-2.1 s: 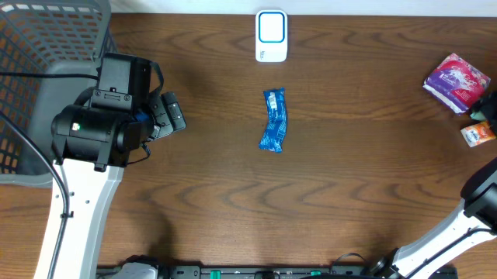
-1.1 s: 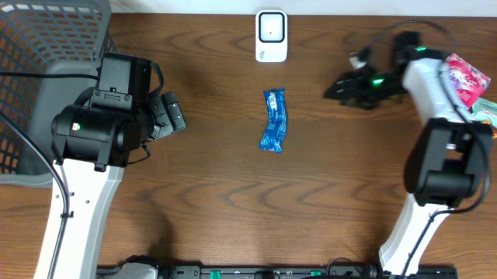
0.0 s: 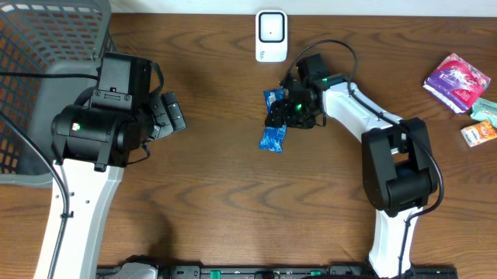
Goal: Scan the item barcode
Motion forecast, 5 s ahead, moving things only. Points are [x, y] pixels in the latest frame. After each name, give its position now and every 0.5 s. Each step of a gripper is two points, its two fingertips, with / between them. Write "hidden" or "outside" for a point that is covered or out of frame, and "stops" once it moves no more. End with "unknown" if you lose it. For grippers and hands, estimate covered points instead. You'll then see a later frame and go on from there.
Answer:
blue Oreo cookie pack: [275, 120] [274, 120] [290, 122] [304, 123] [310, 121] [316, 119] [316, 119] [316, 119] [316, 120] [312, 117] [323, 119]
right gripper: [266, 124]/[273, 109] [273, 125]/[276, 113] [287, 124]/[289, 115] [287, 128]/[291, 118] [274, 134]/[281, 122] [260, 139]/[270, 126] [272, 134]/[282, 121] [285, 130]/[295, 117] [294, 127]/[305, 114] [298, 117]/[306, 106] [320, 110]/[323, 105]

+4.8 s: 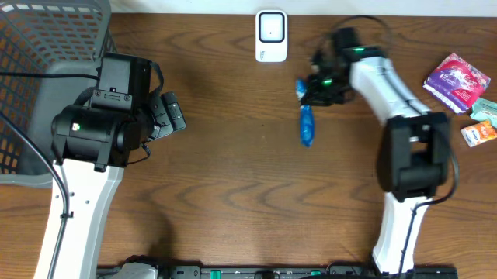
blue Oreo cookie pack: [306, 112] [341, 126] [354, 132] [354, 132] [353, 128] [332, 102] [292, 47] [281, 47] [270, 46] [271, 45] [333, 49]
right gripper: [302, 102]/[305, 95] [347, 115]/[350, 111] [365, 119]/[375, 117] [343, 124]/[369, 127] [347, 129]/[357, 130] [325, 102]/[335, 103] [287, 51]/[292, 43] [277, 51]/[283, 42] [267, 51]/[274, 42] [269, 50]/[276, 41] [333, 49]/[339, 42]

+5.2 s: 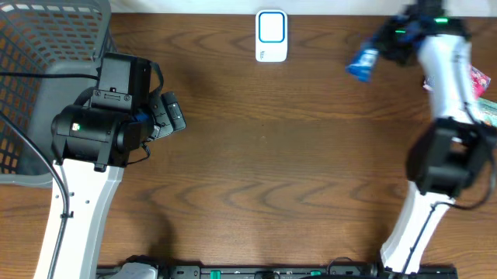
blue Oreo cookie pack: [374, 51] [471, 95] [466, 114] [463, 126] stops
right gripper: [374, 50]/[379, 43] [478, 92]/[470, 82] [481, 96]/[463, 80] [463, 94]/[443, 78] [412, 81]/[403, 76] [382, 120]/[378, 112] [348, 164]/[347, 157] [348, 181]/[345, 164] [349, 198]/[342, 171] [346, 205]/[347, 174] [332, 176]/[376, 162]

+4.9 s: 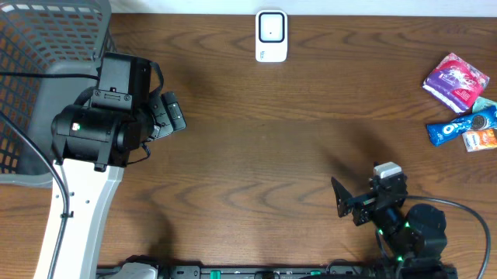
left gripper: [137, 105]/[144, 133] [137, 105]/[144, 133] [137, 105]/[144, 133] [137, 105]/[144, 133] [137, 105]/[144, 133] [137, 105]/[144, 133] [137, 105]/[144, 133] [137, 105]/[144, 133] [137, 105]/[144, 133] [133, 114]/[143, 142] [129, 126]/[150, 146]
right gripper: [332, 177]/[377, 164] [329, 169]/[374, 152] [336, 168]/[381, 154] [349, 163]/[394, 155] [361, 158]/[407, 157] stops

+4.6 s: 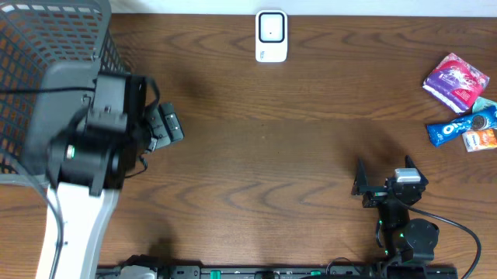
left gripper: [132, 116]/[142, 144] [129, 129]/[152, 147] [125, 141]/[162, 149] [123, 151]/[169, 151] [122, 156]/[166, 153] stops

